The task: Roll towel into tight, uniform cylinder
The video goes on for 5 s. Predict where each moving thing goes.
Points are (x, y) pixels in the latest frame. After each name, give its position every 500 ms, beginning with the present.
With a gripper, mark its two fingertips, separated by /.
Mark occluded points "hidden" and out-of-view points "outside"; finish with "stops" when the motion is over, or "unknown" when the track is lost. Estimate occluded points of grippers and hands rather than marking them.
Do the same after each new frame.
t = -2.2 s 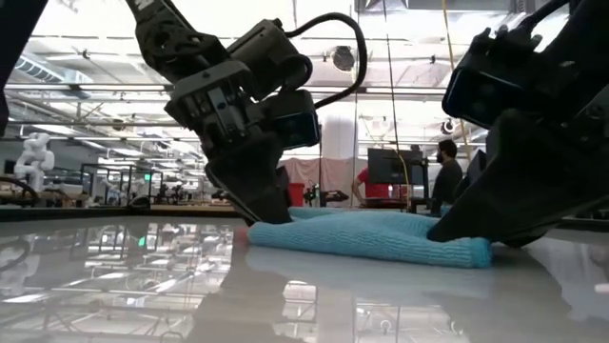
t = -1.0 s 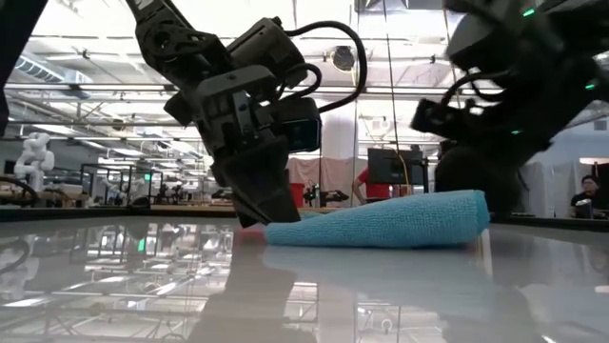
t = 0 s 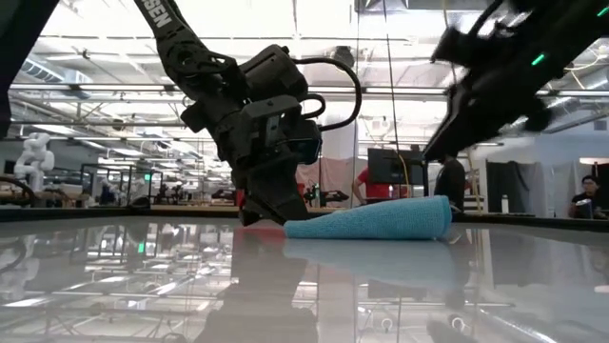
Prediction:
blue towel: (377, 221) (378, 221) (369, 225) (363, 226) (360, 223) (360, 223) (367, 226) (373, 227) (389, 225) (404, 211) (400, 210)
robot's left gripper: (302, 241)/(302, 239) (304, 238)/(305, 236) (303, 236)/(303, 234) (299, 234)/(299, 227) (316, 150)/(310, 144) (332, 202)/(323, 222) (336, 222)/(327, 238) (335, 233)/(334, 234) (331, 237)/(330, 237) (353, 190)/(352, 189) (349, 189)/(348, 188)
robot's right gripper: (426, 161)/(425, 159) (450, 191)/(434, 178) (435, 232)/(426, 216) (432, 241)/(432, 240) (436, 248)/(436, 247) (439, 241)/(439, 240) (440, 239)/(439, 239) (447, 240)/(446, 240) (486, 190)/(471, 191) (495, 199)/(456, 190) (477, 236)/(465, 229)

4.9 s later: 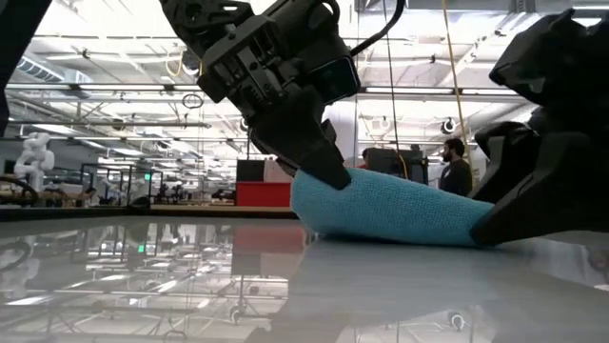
blue towel: (396, 209) (415, 216) (425, 224) (454, 220) (460, 216) (461, 214) (461, 221) (455, 226) (455, 228) (460, 232) (467, 233)
robot's left gripper: (348, 184)/(347, 182) (367, 198)/(367, 196) (361, 213)/(361, 211) (363, 247)/(363, 245) (366, 245)/(366, 244) (366, 246)/(366, 244) (373, 239)/(373, 237) (372, 230)/(370, 222) (406, 155)/(383, 154) (428, 183)/(420, 187) (430, 221)/(424, 227)
robot's right gripper: (475, 237)/(457, 225) (510, 253)/(506, 253) (524, 259)/(520, 259) (567, 244)/(560, 246) outside (544, 30)/(497, 66) (462, 159)/(452, 162) (470, 236)/(470, 236) (483, 249)/(483, 249) (486, 247)/(486, 247) (494, 248)/(493, 248)

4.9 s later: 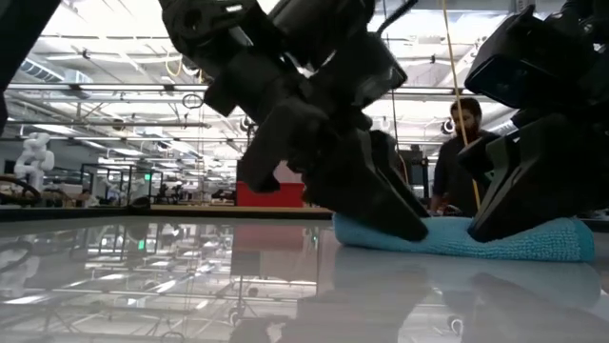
blue towel: (463, 235) (480, 229) (485, 226) (461, 224) (413, 221) (397, 220) (396, 220) (394, 219) (393, 218) stops
robot's left gripper: (430, 221)/(423, 228) (428, 246)/(421, 252) (419, 257)/(412, 262) (400, 260)/(396, 262) (361, 244)/(362, 244) (362, 241)/(366, 239) (363, 240)/(366, 237) (359, 241)/(362, 236) (359, 238)/(361, 231) (359, 238)/(361, 229) (363, 233)/(362, 224)
robot's right gripper: (488, 246)/(488, 246) (497, 193)/(494, 194) (500, 193)/(496, 192) (465, 233)/(465, 231) (415, 221)/(414, 219) (398, 240)/(398, 238) (398, 240)/(398, 237) (402, 208)/(400, 205) (449, 152)/(426, 152) (464, 232)/(437, 210) (464, 263)/(452, 251)

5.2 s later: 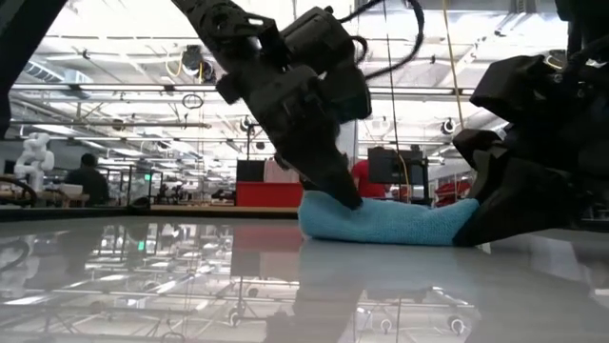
blue towel: (388, 219) (388, 220) (388, 221) (388, 223) (396, 223) (401, 219) (408, 217) (418, 219) (417, 221) (424, 220) (434, 219)
robot's left gripper: (366, 215)/(362, 202) (338, 189)/(312, 191) (345, 195)/(317, 215) (336, 215)/(306, 240) (330, 243)/(320, 250) (305, 234)/(303, 234) (324, 220)/(323, 220) (333, 232)/(331, 231) (331, 232)/(330, 230) (327, 228)/(326, 226) (333, 219)/(329, 212)
robot's right gripper: (463, 261)/(458, 257) (464, 263)/(462, 261) (467, 266)/(464, 264) (467, 266)/(465, 264) (469, 261)/(466, 259) (539, 229)/(496, 216) (522, 122)/(472, 111) (508, 246)/(462, 202) (495, 249)/(461, 211) (488, 269)/(482, 263) (512, 243)/(512, 243)

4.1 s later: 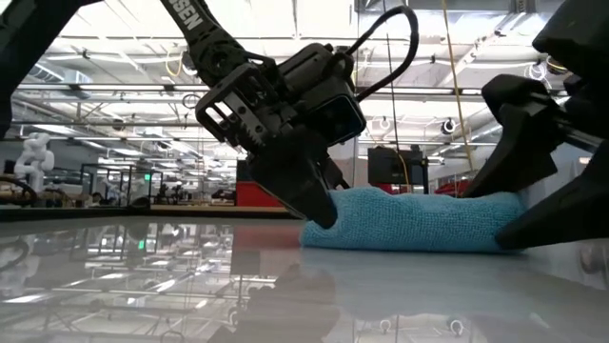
blue towel: (417, 221) (426, 220) (436, 219) (445, 218) (450, 219) (456, 220) (458, 221) (458, 224) (460, 225) (454, 221) (445, 220)
robot's left gripper: (331, 231)/(329, 229) (326, 228)/(324, 226) (338, 219)/(330, 206) (346, 188)/(324, 183) (375, 141)/(357, 164) (384, 179)/(357, 212) (388, 195)/(355, 239) (367, 242)/(345, 264) (352, 263)/(350, 265) (340, 253)/(337, 253) (342, 251)/(340, 251)
robot's right gripper: (495, 253)/(464, 217) (488, 264)/(487, 263) (514, 243)/(513, 243) (527, 243)/(527, 243) (535, 241)/(535, 242) (535, 240)/(534, 241) (534, 239)/(533, 240) (531, 239)/(531, 239) (532, 240)/(531, 241) (570, 246)/(532, 242) (580, 228)/(537, 206)

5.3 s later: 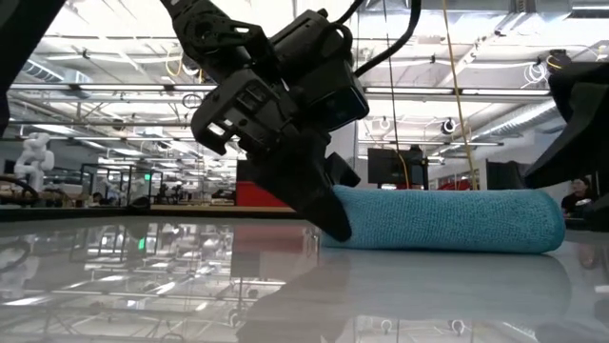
blue towel: (442, 220) (435, 219) (428, 217) (421, 216) (415, 215) (411, 214) (423, 215) (436, 217) (442, 218) (454, 223) (461, 220)
robot's left gripper: (343, 246)/(341, 246) (347, 240)/(345, 239) (344, 231)/(342, 230) (338, 221)/(336, 219) (334, 218)/(332, 215) (334, 224)/(331, 221) (349, 205)/(326, 201) (361, 133)/(324, 160) (390, 168)/(356, 213) (379, 219)/(351, 258) (353, 267)/(351, 270)
robot's right gripper: (584, 215)/(528, 184) (559, 213)/(511, 181) (548, 239)/(506, 202) (508, 251)/(476, 215) (489, 257)/(462, 222) (479, 267)/(475, 263) (532, 265)/(528, 264) (544, 260)/(540, 260) (540, 256)/(536, 256) (536, 250)/(532, 250) (554, 241)/(510, 240)

